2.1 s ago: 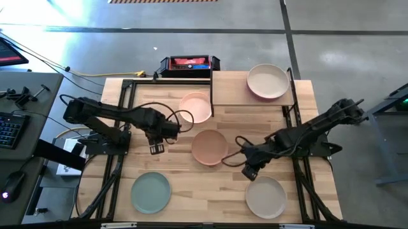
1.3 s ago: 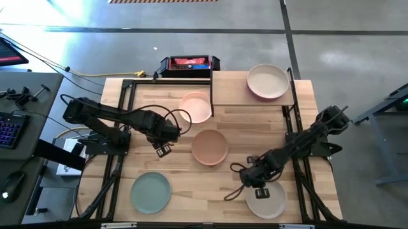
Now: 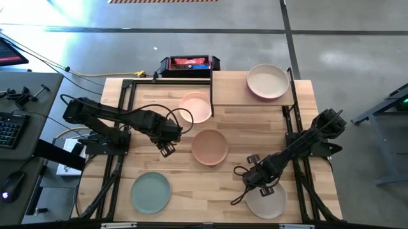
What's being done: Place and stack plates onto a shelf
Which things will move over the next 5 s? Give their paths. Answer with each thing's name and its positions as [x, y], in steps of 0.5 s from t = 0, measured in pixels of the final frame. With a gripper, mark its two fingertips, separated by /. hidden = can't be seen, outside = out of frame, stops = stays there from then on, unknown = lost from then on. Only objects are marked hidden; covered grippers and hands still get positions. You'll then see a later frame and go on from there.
grey plate: [266, 197] [264, 198] [252, 184] [239, 168] [229, 139] [223, 103] [225, 83] [227, 81] [231, 82] [234, 83] [230, 84]
robot's left gripper: [162, 139]/[165, 143] [162, 139]/[165, 143] [162, 139]/[165, 143] [162, 139]/[165, 143] [163, 137]/[165, 141] [164, 122]/[166, 127] [161, 105]/[163, 109] [161, 99]/[162, 103] stops
robot's right gripper: [255, 180]/[254, 178] [255, 178]/[255, 178] [252, 171]/[251, 171] [240, 153]/[240, 153] [231, 122]/[231, 122] [233, 88]/[233, 88] [241, 71]/[241, 71] [241, 72]/[241, 72] [247, 71]/[247, 71] [247, 70]/[247, 70] [242, 74]/[242, 74]

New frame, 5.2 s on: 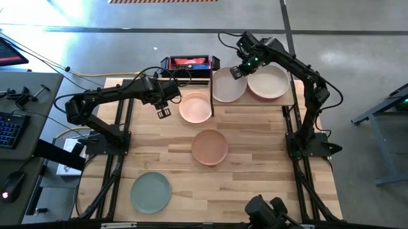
robot's left gripper: [161, 97]/[162, 101] [161, 97]/[162, 101] [161, 97]/[162, 101] [161, 97]/[163, 101] [161, 97]/[163, 101] [166, 106]/[167, 110] [178, 120]/[178, 124] [183, 135]/[183, 140] [193, 149]/[192, 154] [197, 155]/[196, 159] [197, 157]/[195, 161]
robot's right gripper: [242, 74]/[242, 74] [244, 76]/[244, 76] [250, 76]/[250, 76] [246, 77]/[246, 77] [245, 77]/[247, 76] [242, 78]/[244, 77] [232, 95]/[233, 94] [226, 119]/[227, 117] [233, 123]/[234, 121] [242, 117]/[243, 115] [242, 116]/[243, 114]

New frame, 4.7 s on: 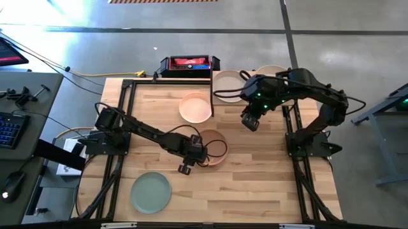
terracotta plate: [210, 148] [209, 148] [203, 142] [202, 140] [197, 131] [198, 118] [199, 106] [204, 101] [206, 98] stops
robot's left gripper: [198, 156]/[196, 160] [197, 155]/[195, 159] [196, 160]/[195, 160] [196, 157]/[196, 157] [191, 148]/[191, 148] [189, 137]/[189, 137] [187, 123]/[187, 123] [192, 116]/[192, 116] [196, 115]/[196, 115] stops
robot's right gripper: [242, 116]/[243, 114] [242, 116]/[243, 114] [242, 115]/[243, 113] [242, 113]/[243, 111] [242, 110]/[243, 108] [240, 99]/[244, 94] [231, 92]/[234, 89] [222, 93]/[226, 90] [223, 92]/[226, 89] stops

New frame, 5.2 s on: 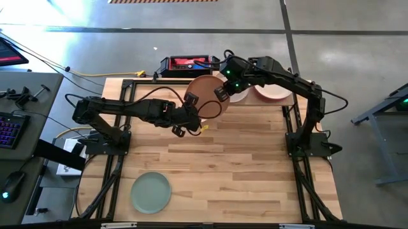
terracotta plate: [208, 97] [216, 92] [225, 81] [232, 74] [232, 80] [232, 84] [231, 87] stops
robot's left gripper: [197, 110]/[195, 114] [196, 102]/[195, 108] [192, 95]/[192, 101] [189, 89]/[190, 95] [189, 89]/[190, 95] [189, 89]/[190, 95] [189, 89]/[190, 95] [189, 89]/[190, 95] [177, 92]/[179, 97] [169, 95]/[172, 100] [163, 94]/[166, 99]
robot's right gripper: [225, 89]/[225, 89] [231, 85]/[231, 85] [240, 72]/[240, 72] [248, 65]/[248, 65] [245, 72]/[245, 72] [245, 75]/[245, 75] [243, 76]/[244, 75] [244, 74]/[247, 73] [230, 89]/[232, 87] [227, 106]/[229, 104] [226, 107]/[228, 105]

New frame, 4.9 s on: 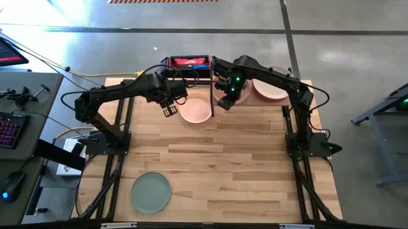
light pink plate: [196, 107] [196, 107] [196, 107] [196, 107] [196, 107] [195, 108] [195, 108] [192, 106] [187, 105] [187, 105] [191, 116]
robot's left gripper: [164, 94]/[166, 99] [163, 94]/[166, 99] [165, 96]/[167, 100] [174, 99]/[175, 104] [180, 108]/[179, 113] [183, 115]/[181, 119] [185, 116]/[183, 120] [184, 120]/[183, 120] [180, 120]/[180, 120] [176, 120]/[176, 120] [176, 128]/[176, 128]
robot's right gripper: [226, 109]/[228, 107] [227, 103]/[229, 101] [226, 109]/[227, 107] [229, 115]/[231, 112] [238, 105]/[240, 103] [241, 104]/[242, 102] [241, 104]/[242, 102] [241, 102]/[243, 99] [236, 98]/[238, 95] [234, 94]/[237, 91] [224, 103]/[228, 101]

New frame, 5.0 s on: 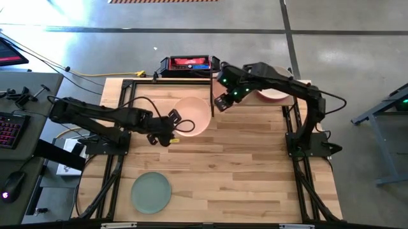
light pink plate: [191, 116] [192, 117] [193, 116] [194, 115] [194, 114] [196, 115] [201, 114] [207, 102] [222, 89] [233, 79] [235, 78]
robot's left gripper: [176, 128]/[176, 128] [177, 129]/[177, 129] [178, 128]/[178, 128] [179, 127]/[179, 127] [181, 125]/[180, 126] [180, 119]/[178, 123] [179, 115]/[178, 120] [179, 114]/[178, 119] [173, 109]/[173, 114] [171, 106]/[173, 111] [171, 102]/[174, 106]
robot's right gripper: [224, 103]/[228, 101] [211, 111]/[215, 108] [209, 111]/[213, 109] [211, 110]/[212, 110] [212, 109]/[212, 109] [213, 108]/[213, 108] [216, 103]/[216, 103] [223, 92]/[223, 92] [236, 79]/[236, 79] [250, 69]/[250, 69] [252, 68]/[252, 68]

